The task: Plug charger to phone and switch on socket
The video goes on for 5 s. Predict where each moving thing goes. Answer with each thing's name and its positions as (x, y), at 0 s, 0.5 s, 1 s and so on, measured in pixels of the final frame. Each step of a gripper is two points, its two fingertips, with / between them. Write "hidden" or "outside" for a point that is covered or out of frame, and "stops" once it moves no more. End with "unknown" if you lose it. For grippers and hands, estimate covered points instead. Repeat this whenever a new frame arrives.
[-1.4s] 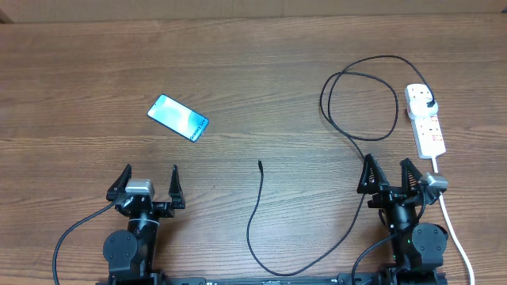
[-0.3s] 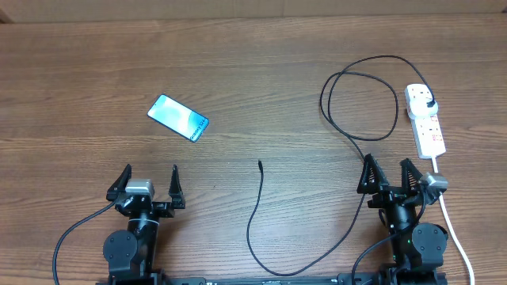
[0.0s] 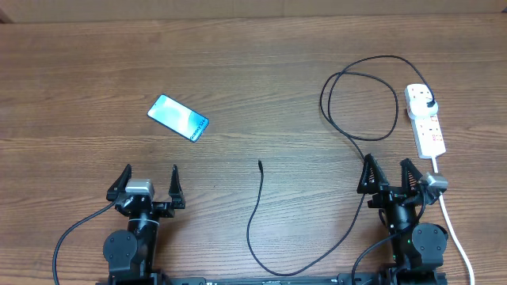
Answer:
robot's left gripper: (131, 167)/(174, 167) (130, 167)/(173, 167) (130, 167)/(173, 167) (131, 169)/(174, 168) (118, 138)/(160, 126) (142, 123)/(175, 98) (165, 129)/(190, 104) (171, 130)/(193, 106) (165, 132)/(188, 107) (168, 131)/(190, 106) (170, 133)/(191, 108)

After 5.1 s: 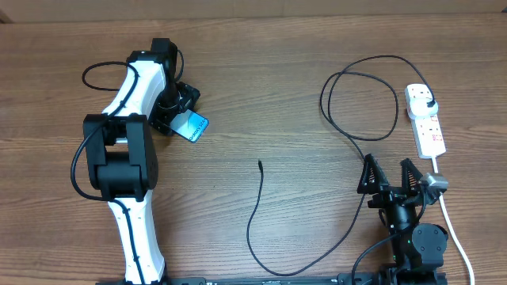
Galaxy smartphone with blue screen: (178, 118) (178, 118) (178, 118) (178, 118) (178, 118) (178, 119) (178, 119) (187, 117) (209, 113) (231, 104) (236, 96)
robot's left gripper: (170, 133)/(191, 107) (171, 130)/(189, 109) (170, 131)/(191, 106) (170, 132)/(190, 107) (170, 132)/(189, 109) (171, 130)/(188, 110) (172, 130)/(188, 111) (173, 128)/(189, 108) (200, 119)/(213, 94) (235, 111)/(240, 80) (238, 107)/(241, 74)

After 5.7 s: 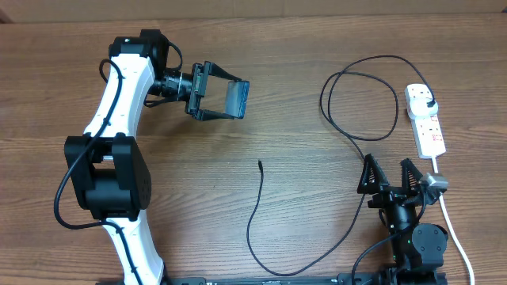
Galaxy smartphone with blue screen: (237, 99) (206, 120) (203, 124) (203, 124) (204, 124) (215, 125) (241, 128) (258, 130) (260, 131) (262, 132) (265, 110)
robot's left gripper: (234, 113)/(240, 81) (202, 133)/(217, 109) (197, 135)/(213, 113) (197, 135)/(213, 113) (197, 135)/(213, 113) (210, 135)/(223, 111) (245, 139)/(257, 115) (257, 142)/(270, 117) (263, 145)/(276, 120) (263, 145)/(276, 121) (262, 143)/(280, 114)
robot's right gripper: (370, 157)/(404, 161) (370, 157)/(404, 161) (367, 158)/(401, 161) (382, 153)/(421, 159) (313, 106)/(330, 111) (261, 124)/(279, 141) (254, 124)/(275, 142) (262, 128)/(275, 139) (270, 132)/(276, 137) (273, 134)/(273, 134) (276, 134)/(276, 134)

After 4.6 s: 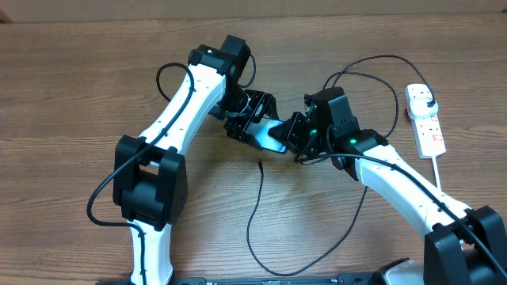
Galaxy smartphone with blue screen: (262, 132) (266, 105) (270, 77) (265, 62) (252, 66) (246, 67) (237, 65) (227, 63) (190, 64) (165, 67) (166, 72)
robot's left gripper: (263, 145)/(276, 121) (258, 139)/(278, 110) (222, 89)/(240, 55) (231, 63)/(248, 24) (231, 63)/(247, 26) (236, 49)/(240, 40) (240, 44)/(241, 43) (222, 44)/(222, 43) (166, 40)/(167, 39) (153, 42)/(153, 42) (155, 45)/(156, 45)
robot's right gripper: (273, 134)/(273, 134) (278, 132)/(278, 132) (283, 91)/(283, 91) (275, 64)/(275, 64) (257, 70)/(257, 70) (257, 70)/(257, 70) (260, 65)/(258, 71) (269, 54)/(260, 92) (279, 76)/(285, 109) (262, 136)/(299, 144) (258, 165)/(295, 167)

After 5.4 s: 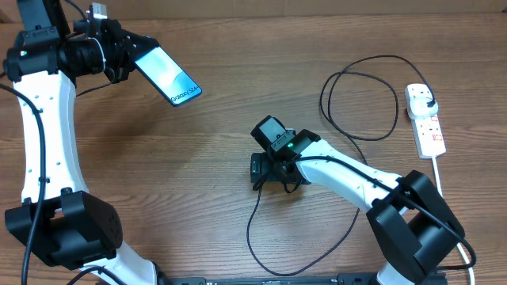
Galaxy smartphone with blue screen: (166, 74) (166, 74) (166, 74) (165, 71) (163, 54) (161, 38) (161, 35) (160, 33) (161, 33) (164, 34) (165, 35)
black charger cable plug: hidden hidden hidden hidden (222, 121) (199, 91) (197, 82) (196, 77) stops
robot's left gripper: (155, 45)/(156, 45) (155, 45)/(156, 44) (155, 45)/(155, 44) (155, 44)/(155, 44) (157, 13)/(157, 12) outside outside outside outside outside outside
robot's right gripper: (258, 174)/(293, 175) (252, 170)/(283, 170) (257, 173)/(268, 173) (261, 172)/(261, 172) (216, 118)/(216, 118) (205, 103)/(205, 103) (202, 92)/(202, 92) (202, 89)/(202, 89) stops

